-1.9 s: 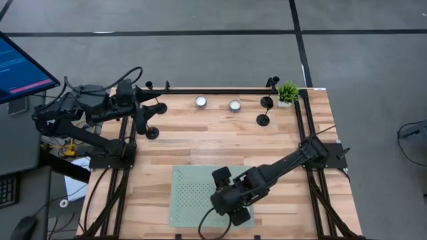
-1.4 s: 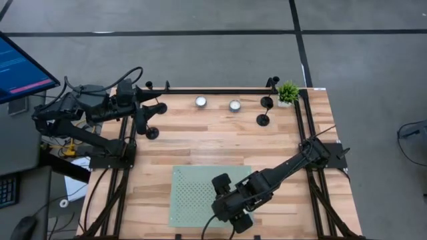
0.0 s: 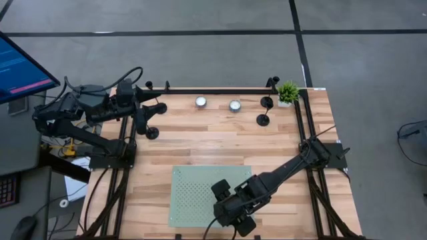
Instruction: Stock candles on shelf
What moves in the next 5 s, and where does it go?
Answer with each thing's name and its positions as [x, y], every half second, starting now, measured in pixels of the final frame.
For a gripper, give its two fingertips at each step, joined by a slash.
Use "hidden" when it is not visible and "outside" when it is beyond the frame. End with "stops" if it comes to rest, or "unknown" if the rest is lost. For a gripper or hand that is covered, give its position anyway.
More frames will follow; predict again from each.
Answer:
left gripper: [162, 93]/[164, 105] [162, 93]/[164, 105] [162, 93]/[164, 105] [163, 94]/[165, 105] [164, 94]/[166, 105] [168, 96]/[172, 107] [169, 97]/[174, 108] [171, 99]/[176, 109] [171, 99]/[176, 109] [171, 99]/[176, 109] [166, 96]/[171, 106]
right gripper: [222, 206]/[230, 219] [222, 206]/[230, 219] [221, 205]/[230, 220] [223, 203]/[231, 219] [227, 199]/[233, 217] [229, 203]/[235, 220] [229, 204]/[236, 221] [228, 202]/[235, 219] [224, 202]/[232, 220] [221, 203]/[229, 220] [233, 179]/[236, 194]

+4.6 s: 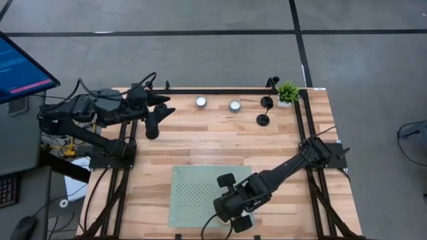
black candlestick holder: [148, 127] [148, 127] [148, 127] [148, 127] [148, 127] [148, 127] [148, 127] [148, 127] [148, 127] [156, 120] [184, 121]
left gripper: [171, 99]/[176, 109] [165, 96]/[169, 105] [157, 90]/[162, 96] [144, 88]/[152, 91] [131, 103]/[142, 103] [133, 116]/[145, 115] [138, 121]/[149, 119] [141, 121]/[147, 120] [143, 121]/[146, 120] [150, 114]/[153, 113] [170, 113]/[172, 111]
right gripper: [220, 203]/[229, 220] [236, 173]/[238, 188] [248, 153]/[246, 167] [252, 149]/[249, 165] [252, 147]/[249, 163] [252, 148]/[249, 163] [252, 149]/[250, 165] [252, 150]/[250, 165] [252, 149]/[250, 165] [252, 149]/[250, 165] [234, 129]/[230, 145]

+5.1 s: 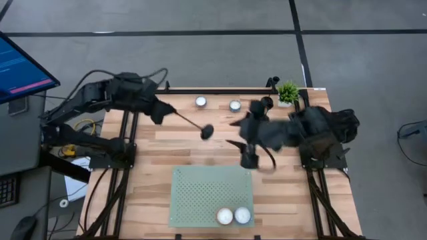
black candlestick holder: [191, 122] [199, 140] [203, 148] [204, 149] [205, 148] [192, 168] [180, 187] [215, 166] [223, 174] [205, 199] [198, 209]
left gripper: [175, 113]/[177, 111] [186, 132]/[187, 130] [189, 140]/[190, 138] [189, 141]/[190, 139] [187, 148]/[191, 139] [171, 131]/[170, 131] [155, 114]/[149, 123] [156, 110]/[148, 120] [158, 102]/[152, 113] [158, 100]/[154, 110] [159, 99]/[154, 110]
right gripper: [229, 124]/[225, 140] [204, 136]/[203, 153] [199, 136]/[195, 151] [199, 139]/[197, 151] [199, 145]/[198, 149] [188, 165]/[188, 169] [177, 185]/[177, 189] [213, 160]/[213, 164] [220, 167]/[221, 170] [201, 194]/[202, 198] [193, 206]/[195, 209]

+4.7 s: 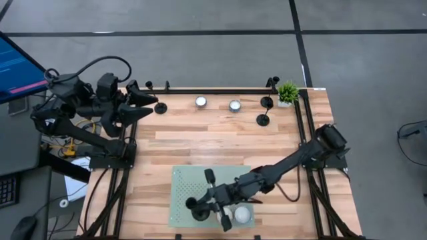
left gripper: [159, 99]/[154, 110] [159, 99]/[154, 110] [159, 99]/[154, 109] [159, 99]/[154, 109] [158, 98]/[154, 109] [158, 98]/[153, 109] [158, 96]/[154, 107] [157, 90]/[156, 100] [152, 92]/[160, 97] [139, 99]/[152, 98] [139, 101]/[152, 105]
right gripper: [193, 205]/[195, 208] [193, 206]/[195, 210] [194, 208]/[195, 211] [194, 208]/[195, 212] [195, 208]/[196, 213] [195, 208]/[196, 213] [195, 203]/[197, 212] [211, 185]/[214, 200] [252, 142]/[250, 157] [258, 145]/[257, 161] [257, 146]/[256, 161]

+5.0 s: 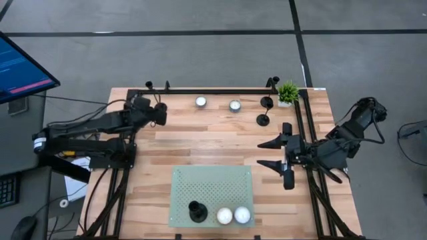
black candlestick holder: [156, 99] [156, 99] [156, 99] [156, 99] [156, 99] [156, 98] [156, 98] [156, 98] [154, 91] stops
left gripper: [139, 101]/[152, 105] [139, 94]/[153, 100] [139, 92]/[154, 101] [139, 91]/[152, 101] [139, 91]/[152, 99] [141, 91]/[153, 97] [143, 92]/[154, 97] [145, 92]/[155, 96] [147, 89]/[157, 93] [146, 89]/[158, 94] [142, 91]/[156, 98]
right gripper: [257, 146]/[256, 161] [258, 147]/[257, 162] [259, 147]/[257, 162] [260, 141]/[257, 155] [261, 130]/[258, 144] [261, 125]/[259, 139] [261, 125]/[259, 138] [261, 125]/[259, 138] [261, 125]/[259, 138] [261, 128]/[259, 141] [264, 130]/[262, 144]

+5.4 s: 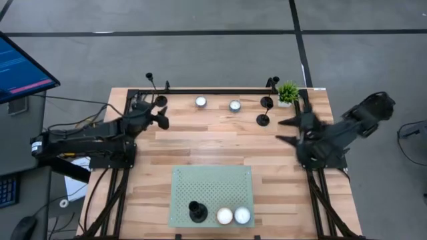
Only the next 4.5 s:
black candlestick holder: [156, 91] [156, 91] [156, 91] [156, 91] [156, 91] [157, 91] [158, 90] [160, 88] [174, 95] [183, 132]
left gripper: [139, 92]/[154, 102] [143, 89]/[156, 93] [142, 88]/[152, 91] [141, 87]/[149, 89] [145, 87]/[152, 88] [148, 86]/[156, 87] [152, 85]/[159, 85] [157, 83]/[160, 83] [171, 88]/[174, 90] [184, 124]/[184, 127]
right gripper: [278, 123]/[276, 137] [314, 84]/[312, 95] [318, 79]/[314, 88] [321, 75]/[316, 82] [321, 74]/[316, 81] [321, 74]/[317, 81] [322, 74]/[317, 81] [322, 74]/[317, 81] [319, 77]/[315, 85] [315, 85]/[312, 95]

